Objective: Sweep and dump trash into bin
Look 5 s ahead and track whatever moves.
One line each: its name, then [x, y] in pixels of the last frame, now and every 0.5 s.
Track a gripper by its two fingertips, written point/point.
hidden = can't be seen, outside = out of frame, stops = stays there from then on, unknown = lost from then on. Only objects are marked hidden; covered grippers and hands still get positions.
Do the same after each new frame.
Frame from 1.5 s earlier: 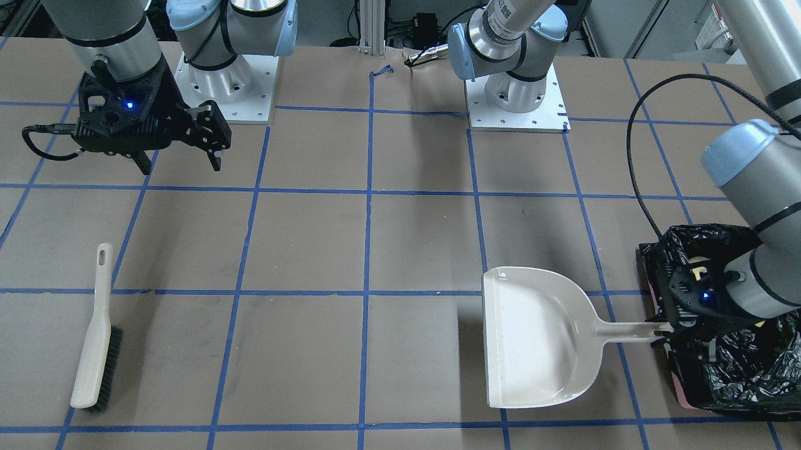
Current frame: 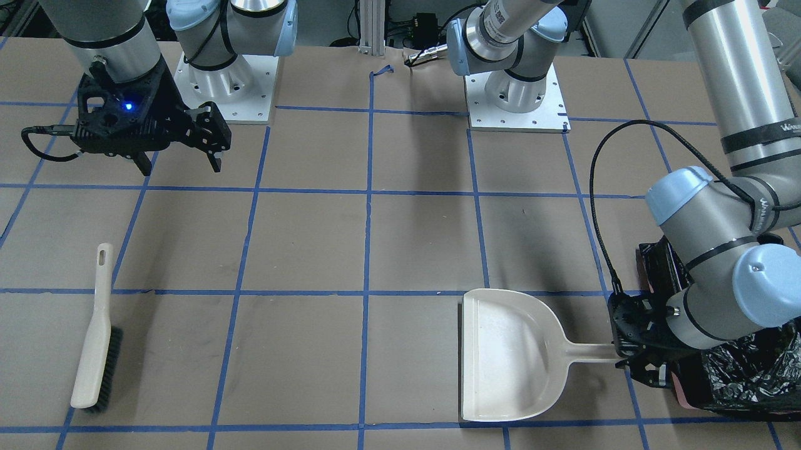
robot's left gripper: [618, 365]/[615, 346] [613, 365]/[609, 345] [626, 374]/[614, 327] [625, 332]/[605, 281] [590, 261]/[543, 215] [573, 168]/[506, 146] [577, 144]/[512, 135] [598, 137]/[534, 130] [604, 130]/[538, 124] stops

